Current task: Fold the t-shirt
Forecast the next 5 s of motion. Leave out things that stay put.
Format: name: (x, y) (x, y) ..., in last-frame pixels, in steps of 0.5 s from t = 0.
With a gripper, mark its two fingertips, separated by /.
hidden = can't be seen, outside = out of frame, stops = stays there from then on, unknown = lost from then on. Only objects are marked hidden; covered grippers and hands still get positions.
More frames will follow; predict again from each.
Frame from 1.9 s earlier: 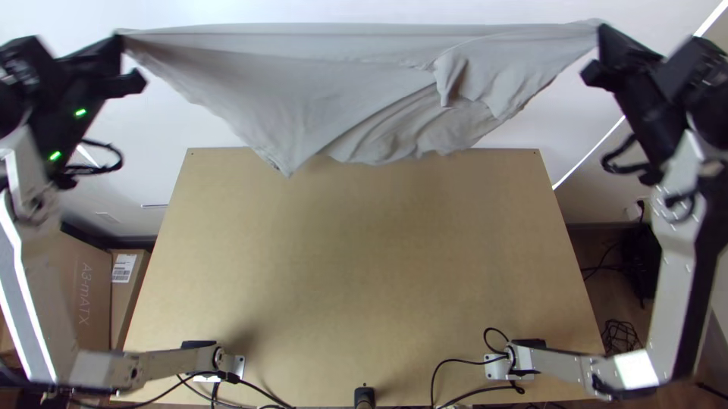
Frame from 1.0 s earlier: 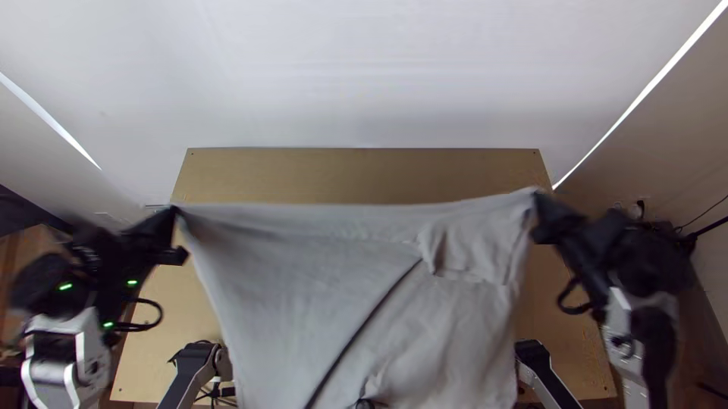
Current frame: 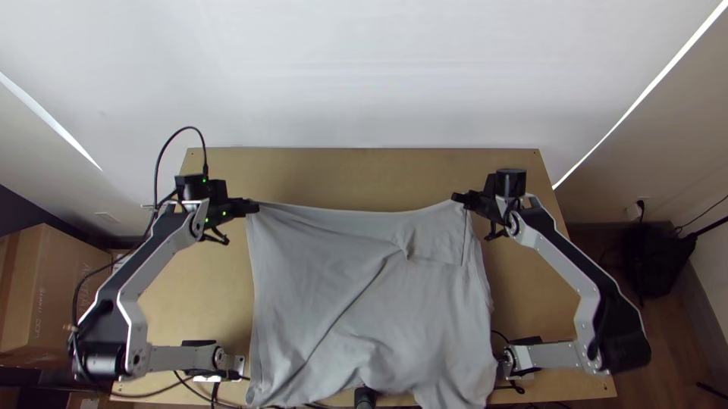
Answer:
grey t-shirt: (370, 302) (370, 252) (370, 235) (371, 239) (372, 246) stops
robot's left gripper: (249, 204)/(249, 204) (254, 165)/(254, 165) (257, 153)/(257, 153) (259, 164)/(259, 164) (257, 186)/(257, 186) (247, 205)/(272, 201) (235, 206)/(261, 200) (220, 205)/(248, 199) (222, 206)/(251, 202) (228, 221)/(257, 221) (227, 268)/(252, 283)
robot's right gripper: (449, 191)/(476, 198) (449, 154)/(474, 161) (445, 138)/(469, 147) (446, 149)/(470, 158) (451, 162)/(477, 171) (452, 181)/(479, 189) (459, 193)/(486, 202) (475, 243)/(504, 254) (465, 279)/(493, 289) (460, 273)/(487, 283) (459, 273)/(486, 282)

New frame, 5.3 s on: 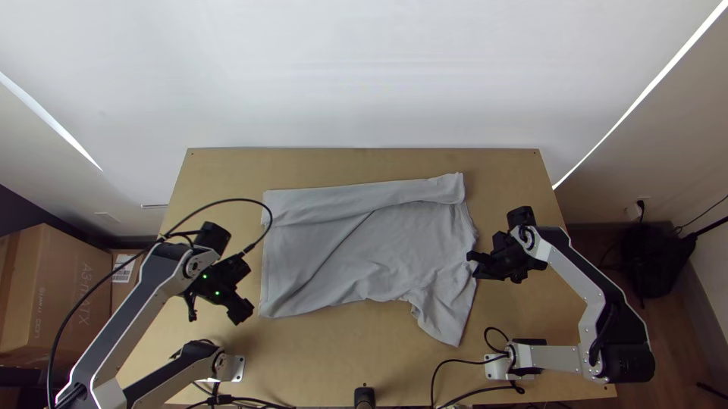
grey t-shirt: (372, 250) (372, 250) (372, 249) (372, 244) (371, 235) (370, 226) (369, 214) (369, 207) stops
robot's left gripper: (233, 296)/(253, 318) (253, 300)/(271, 323) (261, 297)/(278, 319) (241, 290)/(261, 307) (253, 268)/(253, 268) (256, 237)/(256, 237) (251, 195)/(272, 205) (253, 181)/(277, 189) (255, 185)/(274, 191) (243, 194)/(266, 197) (244, 210)/(264, 210)
robot's right gripper: (460, 270)/(486, 279) (461, 269)/(488, 278) (461, 270)/(488, 279) (466, 270)/(493, 280) (469, 244)/(496, 252) (463, 215)/(490, 221) (455, 176)/(481, 183) (444, 165)/(468, 171) (444, 168)/(468, 174) (463, 164)/(489, 172) (460, 154)/(473, 173)

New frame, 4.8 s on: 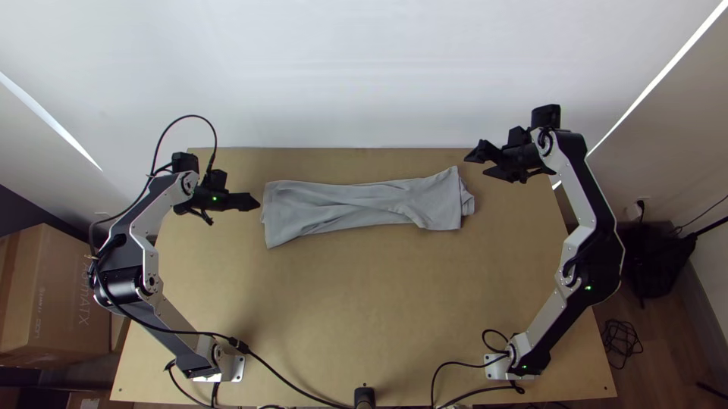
grey t-shirt: (367, 206) (367, 206) (368, 206) (339, 209) (289, 213) (303, 205) (327, 201) (336, 202) (339, 203) stops
robot's left gripper: (241, 206)/(262, 206) (251, 209)/(271, 209) (275, 209)/(295, 210) (253, 214)/(275, 213) (186, 227)/(207, 218) (248, 182)/(271, 182) (311, 181)/(335, 183) (352, 178)/(376, 182) (347, 146)/(372, 148) (252, 123)/(281, 123) (182, 138)/(215, 134)
robot's right gripper: (462, 157)/(484, 171) (460, 152)/(472, 173) (462, 148)/(475, 169) (457, 160)/(471, 180) (451, 168)/(465, 186) (446, 171)/(462, 188) (448, 170)/(464, 187) (447, 182)/(463, 198) (415, 195)/(433, 207) (383, 179)/(402, 187) (356, 181)/(375, 187)

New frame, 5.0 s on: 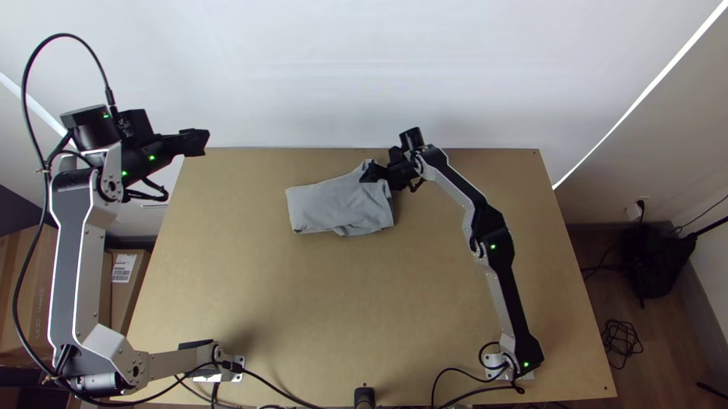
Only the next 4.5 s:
grey t-shirt: (342, 203) (354, 203) (454, 182) (474, 180) (487, 178) stops
robot's left gripper: (182, 138)/(215, 134) (162, 151)/(196, 145) (165, 159)/(199, 152) (171, 167)/(205, 162) (163, 174)/(198, 167) (145, 172)/(181, 163) (144, 182)/(180, 175) (165, 237)/(203, 236) (199, 252)/(230, 251) (209, 252)/(239, 253)
robot's right gripper: (356, 181)/(375, 187) (370, 186)/(389, 193) (473, 167)/(489, 184) (529, 170)/(546, 191) (520, 149)/(536, 172) (521, 159)/(540, 179) (575, 148)/(611, 165) (571, 210)/(615, 223) (507, 244)/(543, 247) (500, 249)/(533, 253)

